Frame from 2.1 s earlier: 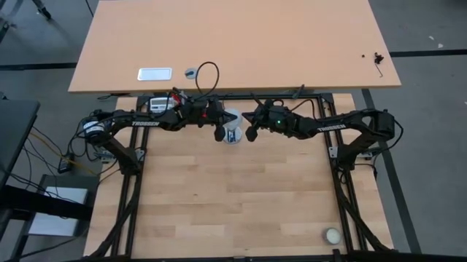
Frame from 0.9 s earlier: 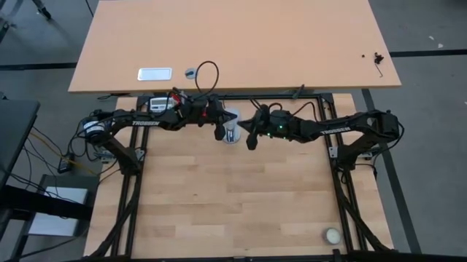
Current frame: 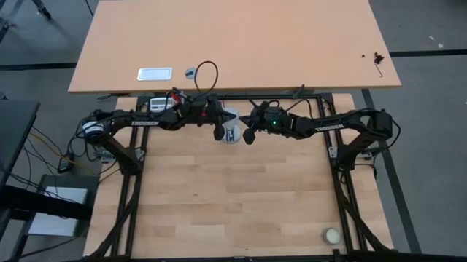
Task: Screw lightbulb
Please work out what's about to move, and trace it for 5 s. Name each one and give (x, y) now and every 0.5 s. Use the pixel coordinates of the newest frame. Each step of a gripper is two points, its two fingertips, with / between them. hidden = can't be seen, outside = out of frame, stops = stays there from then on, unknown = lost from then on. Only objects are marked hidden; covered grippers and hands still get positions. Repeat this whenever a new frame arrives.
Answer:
robot's left gripper: (235, 116)/(235, 116) (235, 115)/(235, 115) (235, 114)/(235, 114) (236, 114)/(236, 114) (237, 113)/(237, 113) (230, 113)/(230, 113) stops
robot's right gripper: (239, 120)/(239, 120) (241, 118)/(241, 118) (241, 117)/(241, 117) (241, 117)/(241, 117) (241, 116)/(242, 116) (241, 114)/(241, 113) (241, 113)/(241, 113) (241, 110)/(241, 109) (236, 112)/(237, 111) (238, 108)/(238, 108) (238, 113)/(238, 113)

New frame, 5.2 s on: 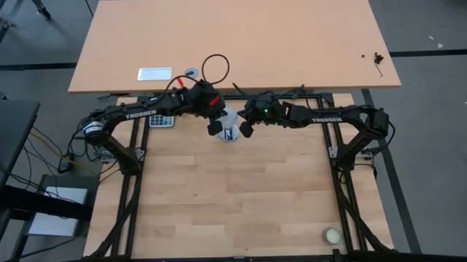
robot's right gripper: (237, 115)/(237, 115) (238, 117)/(238, 117) (237, 115)/(237, 115) (237, 119)/(237, 119) (236, 114)/(236, 113) (232, 126)/(232, 125) (237, 112)/(237, 111) (237, 112)/(237, 111) (236, 113)/(237, 112) (232, 124)/(232, 123) (236, 113)/(236, 112)

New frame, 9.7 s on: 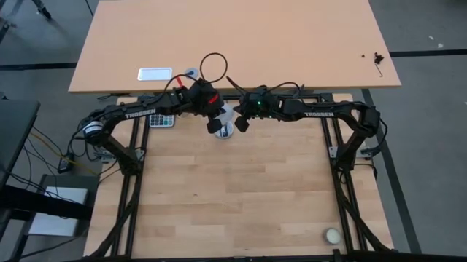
robot's right gripper: (233, 110)/(234, 110) (230, 120)/(230, 119) (232, 110)/(233, 109) (229, 124)/(229, 124) (231, 115)/(231, 115) (232, 111)/(232, 110) (231, 109)/(231, 108) (228, 120)/(228, 119) (231, 107)/(231, 107) (227, 122)/(227, 121) (230, 109)/(230, 109)

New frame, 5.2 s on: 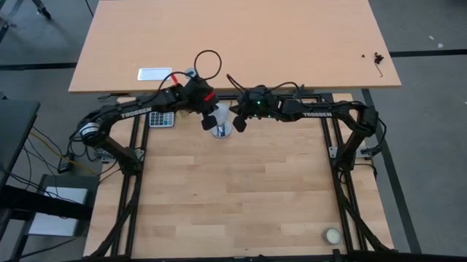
robot's right gripper: (230, 110)/(230, 109) (230, 110)/(230, 110) (231, 108)/(231, 108) (231, 110)/(231, 109) (232, 109)/(232, 108) (229, 113)/(229, 113) (228, 114)/(228, 114) (229, 113)/(230, 112) (230, 107)/(230, 107) (226, 120)/(226, 119) (229, 109)/(229, 109)

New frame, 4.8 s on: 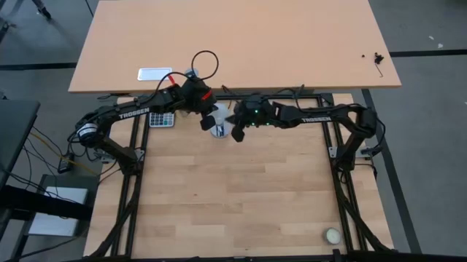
robot's left gripper: (217, 109)/(217, 109) (217, 109)/(217, 109) (217, 109)/(217, 109) (217, 109)/(217, 109) (217, 108)/(217, 108) (214, 107)/(214, 107) (209, 108)/(209, 108) (205, 109)/(205, 109) (208, 113)/(208, 113) (207, 110)/(207, 110) (211, 108)/(211, 108)

